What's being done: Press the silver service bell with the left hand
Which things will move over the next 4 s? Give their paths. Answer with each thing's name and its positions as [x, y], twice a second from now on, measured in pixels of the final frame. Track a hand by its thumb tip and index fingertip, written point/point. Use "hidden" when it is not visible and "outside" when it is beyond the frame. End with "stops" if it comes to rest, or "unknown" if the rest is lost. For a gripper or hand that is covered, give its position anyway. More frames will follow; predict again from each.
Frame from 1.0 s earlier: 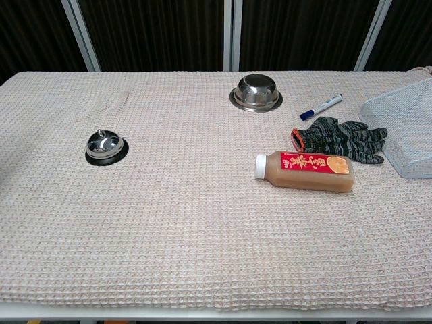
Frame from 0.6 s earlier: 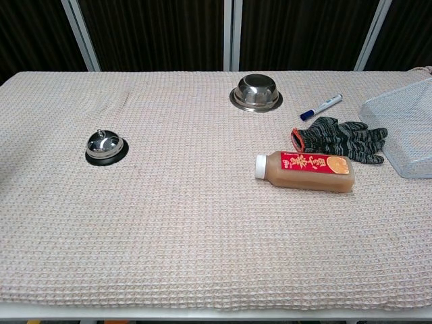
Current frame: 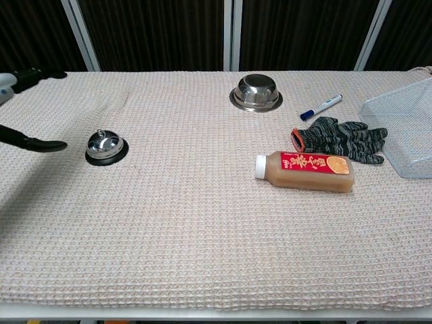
left robot hand: [66, 145]/[66, 75] [111, 142]/[113, 115] [127, 154]/[128, 121] [125, 164]/[124, 126] [127, 161]/[126, 122] [127, 157]/[126, 118] [126, 157]/[125, 118] [93, 138]/[92, 99] [46, 104]/[45, 62]

